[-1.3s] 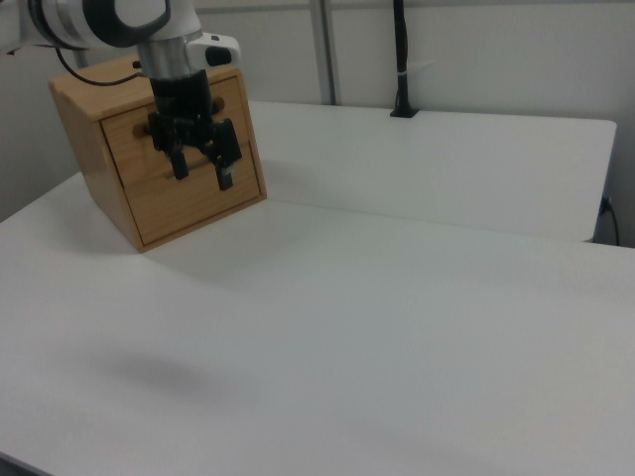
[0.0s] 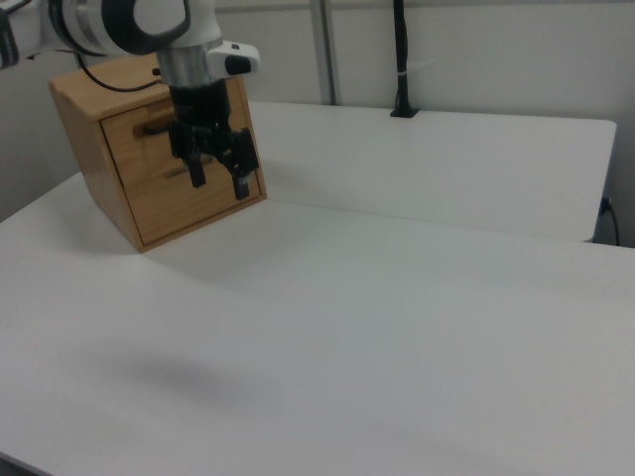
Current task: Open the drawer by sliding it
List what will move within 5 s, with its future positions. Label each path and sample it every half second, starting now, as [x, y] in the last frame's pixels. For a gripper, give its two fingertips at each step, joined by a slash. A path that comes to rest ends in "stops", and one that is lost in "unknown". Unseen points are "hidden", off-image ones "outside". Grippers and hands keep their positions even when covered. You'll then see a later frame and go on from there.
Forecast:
gripper: [243, 197]/[204, 186] [267, 192]/[236, 177] [249, 162]/[230, 134] [225, 140]/[213, 105] [200, 139]/[189, 106] [191, 138]/[182, 113] [189, 135]/[181, 112] [197, 134]/[191, 110] [188, 136]/[182, 113] [182, 132]/[179, 123] [184, 132]/[182, 124]

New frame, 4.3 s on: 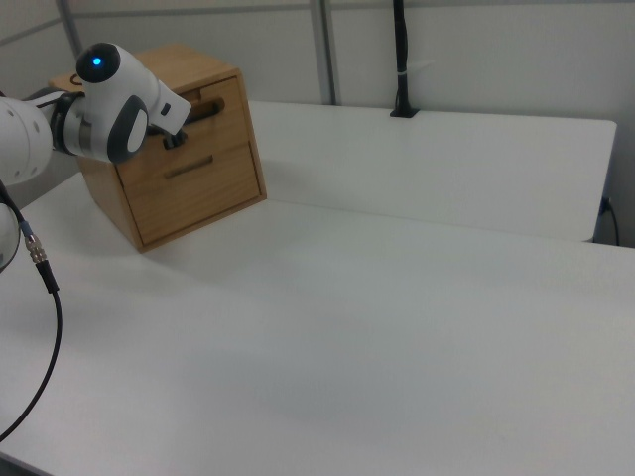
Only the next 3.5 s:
wooden drawer with black handle: [173, 126] [177, 131] [182, 135] [192, 143] [200, 149] [205, 152] stops
gripper: [183, 136]/[180, 121] [182, 131]/[179, 124] [190, 135]/[188, 128] [211, 146]/[209, 138] [245, 160]/[241, 142] [253, 169]/[246, 139] [257, 191]/[239, 161] [248, 202]/[215, 186]

